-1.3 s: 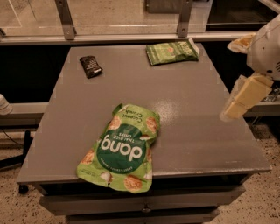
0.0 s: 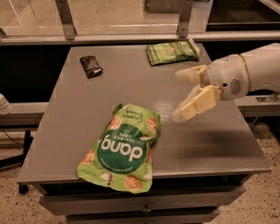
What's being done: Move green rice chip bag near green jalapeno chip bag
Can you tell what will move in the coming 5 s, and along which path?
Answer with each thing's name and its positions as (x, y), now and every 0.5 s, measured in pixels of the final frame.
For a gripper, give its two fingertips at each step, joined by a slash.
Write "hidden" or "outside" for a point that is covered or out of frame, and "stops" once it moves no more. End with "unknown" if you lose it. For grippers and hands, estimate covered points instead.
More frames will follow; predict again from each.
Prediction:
green Dang rice chip bag: (122, 149) (122, 149) (122, 149) (122, 149) (121, 152) (120, 155) (121, 154) (133, 135) (147, 109) (158, 100) (164, 94)
white robot gripper with yellow fingers: (176, 119)/(176, 75) (151, 129)/(155, 80) (127, 139)/(135, 85) (121, 140)/(130, 94) (120, 135)/(126, 102) (122, 127)/(125, 109) (125, 124)/(128, 114) (137, 107)/(139, 100) (153, 83)/(155, 78) (166, 74)/(168, 70) (172, 69)/(175, 65)

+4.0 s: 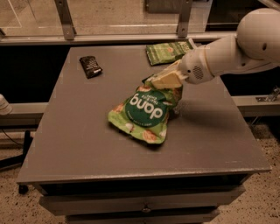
green Dang rice chip bag: (147, 109) (158, 100) (164, 94) (173, 90) (185, 83) (201, 66) (208, 58) (207, 57) (201, 57) (197, 57) (196, 59)
white robot gripper with yellow fingers: (153, 83)/(155, 78) (166, 74)/(168, 70) (172, 69)/(175, 65) (185, 71)/(186, 66) (200, 68)/(201, 64) (218, 52)/(221, 47) (226, 46)/(229, 41) (225, 46)/(228, 41) (218, 48)/(221, 43) (212, 48)/(215, 44) (207, 49)/(210, 43)

